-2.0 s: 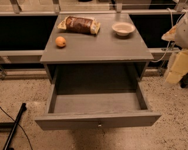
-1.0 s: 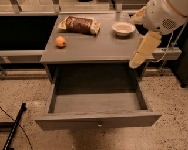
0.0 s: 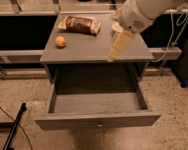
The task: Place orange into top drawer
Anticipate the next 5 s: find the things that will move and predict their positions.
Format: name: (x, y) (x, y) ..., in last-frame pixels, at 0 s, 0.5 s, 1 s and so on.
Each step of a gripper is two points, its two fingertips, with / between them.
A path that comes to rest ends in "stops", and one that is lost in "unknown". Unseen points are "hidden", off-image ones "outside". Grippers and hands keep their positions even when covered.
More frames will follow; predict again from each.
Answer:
orange: (61, 42) (61, 42) (61, 42) (61, 42) (61, 42) (61, 42) (61, 42) (61, 42) (61, 42) (61, 43) (63, 45)
robot gripper with yellow fingers: (110, 60)/(110, 18) (100, 57)/(102, 18) (90, 54)/(94, 18) (81, 51)/(87, 18) (74, 49)/(81, 19) (67, 47)/(74, 19) (63, 44)/(72, 19) (57, 46)/(65, 23) (51, 47)/(58, 26) (53, 46)/(57, 36) (55, 47)/(58, 41)

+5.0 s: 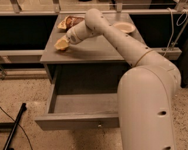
orange: (63, 45) (64, 44) (69, 52) (77, 65) (85, 78) (88, 83) (91, 89) (93, 92) (95, 96) (96, 98) (95, 99)
robot gripper with yellow fingers: (55, 47)/(58, 41) (56, 46)/(59, 40) (62, 55)/(65, 48) (71, 69)/(72, 60) (79, 83)/(80, 73) (82, 88)/(83, 78) (85, 93)/(87, 83) (88, 97)/(89, 87) (90, 100)/(91, 91) (93, 103)/(93, 92) (94, 106)/(96, 87)

